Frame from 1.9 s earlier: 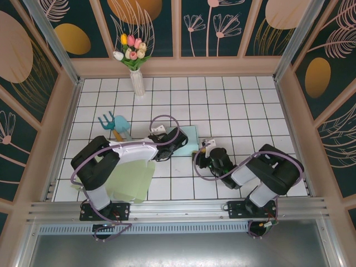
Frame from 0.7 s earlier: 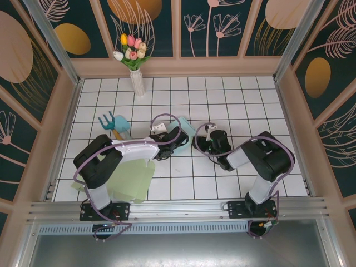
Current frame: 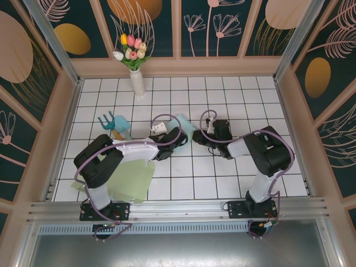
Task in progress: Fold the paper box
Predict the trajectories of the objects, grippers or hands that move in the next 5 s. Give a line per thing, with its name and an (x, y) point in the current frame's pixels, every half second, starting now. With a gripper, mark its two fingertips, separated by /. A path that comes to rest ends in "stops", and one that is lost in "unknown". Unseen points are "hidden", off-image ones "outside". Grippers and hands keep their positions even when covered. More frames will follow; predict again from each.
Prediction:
light blue paper box: (179, 135) (179, 136) (177, 143) (176, 146) stops
robot's left gripper: (164, 143)/(173, 138) (160, 143)/(171, 139) (155, 145)/(167, 146) (157, 146)/(169, 147) (156, 145)/(172, 143) (153, 153)/(170, 144) (157, 159)/(172, 148) stops
robot's right gripper: (193, 135)/(196, 136) (203, 138)/(210, 139) (192, 145)/(200, 144) (186, 150)/(193, 149) (185, 152)/(192, 152) (186, 150)/(193, 150) (187, 152)/(193, 151) (187, 152)/(194, 152) (187, 153)/(193, 153) stops

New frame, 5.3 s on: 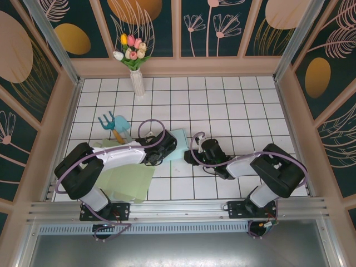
robot's left gripper: (156, 157)/(169, 147) (156, 157)/(169, 147) (156, 156)/(169, 146) (155, 154)/(168, 144) (156, 152)/(169, 142) (156, 151)/(169, 142) stops

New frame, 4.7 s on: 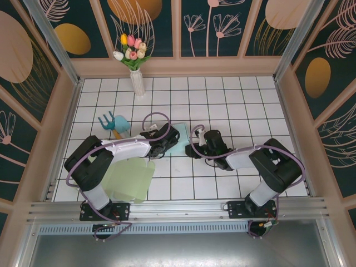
robot's left gripper: (157, 149)/(170, 140) (158, 149)/(171, 140) (158, 148)/(171, 140) (158, 148)/(171, 139) (159, 147)/(172, 138) (160, 146)/(172, 137) (159, 150)/(174, 140) (156, 133)/(175, 131) (166, 114)/(182, 118) (173, 120)/(186, 123) (177, 123)/(187, 125)
robot's right gripper: (186, 148)/(191, 147) (186, 147)/(191, 146) (188, 144)/(194, 143) (191, 145)/(191, 145) (190, 141)/(191, 141) (190, 138)/(191, 138) (194, 137)/(195, 137) (200, 143)/(200, 144) (198, 145)/(198, 146) (193, 146)/(193, 146) (190, 143)/(191, 143)

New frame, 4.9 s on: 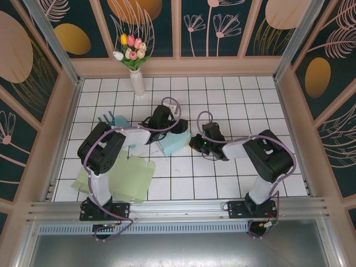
light blue paper box: (173, 139) (169, 138) (164, 136) (166, 136) (168, 137) (169, 137) (171, 136) (172, 136) (172, 136) (179, 131) (190, 123)
robot's left gripper: (175, 122)/(186, 124) (177, 131)/(188, 132) (144, 122)/(157, 118) (147, 131)/(158, 128) (150, 138)/(159, 134) (153, 143)/(162, 139) (152, 136)/(163, 131) (145, 142)/(156, 137) (154, 148)/(164, 143) (160, 144)/(169, 139) (177, 128)/(186, 125)
robot's right gripper: (190, 143)/(191, 143) (194, 138)/(194, 139) (191, 145)/(191, 145) (181, 155)/(181, 155) (172, 154)/(172, 154) (172, 154)/(172, 154) (175, 152)/(175, 153) (191, 124)/(202, 125) (181, 117)/(192, 115) (177, 125)/(186, 123) (196, 113)/(203, 112)

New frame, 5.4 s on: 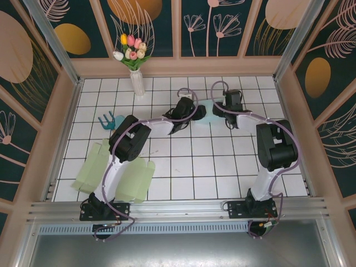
light green paper box blank: (115, 172) (115, 172) (115, 172) (115, 172) (115, 172) (114, 173) (123, 168) (146, 155) (180, 147) stops
robot's left gripper: (193, 110)/(203, 109) (200, 107)/(212, 107) (168, 116)/(183, 114) (117, 154)/(132, 147) (104, 157)/(115, 147) (105, 157)/(117, 148) (106, 157)/(117, 148) (110, 155)/(122, 147) (133, 153)/(146, 149) (147, 135)/(160, 132) (155, 133)/(155, 133)
robot's right gripper: (216, 107)/(224, 108) (222, 105)/(233, 107) (219, 112)/(232, 115) (174, 146)/(184, 142) (142, 156)/(147, 151) (137, 159)/(141, 155) (137, 164)/(137, 163) (168, 154)/(168, 153) (200, 153)/(208, 151) (199, 137)/(210, 137) (201, 131)/(211, 130)

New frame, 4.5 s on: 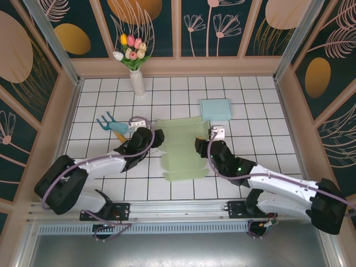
robot's left gripper: (148, 135)/(160, 132) (155, 133)/(155, 133) (153, 132)/(153, 132) (153, 134)/(153, 134) (151, 134)/(151, 134) (146, 129)/(150, 130) (152, 123)/(156, 123) (170, 126)/(174, 125) (167, 119)/(173, 118) (182, 121)/(185, 122) (178, 128)/(182, 129)
robot's right gripper: (199, 138)/(210, 137) (201, 131)/(211, 130) (179, 123)/(184, 114) (192, 122)/(194, 111) (198, 126)/(199, 119) (199, 125)/(199, 125) (204, 128)/(204, 128) (206, 131)/(206, 130) stops

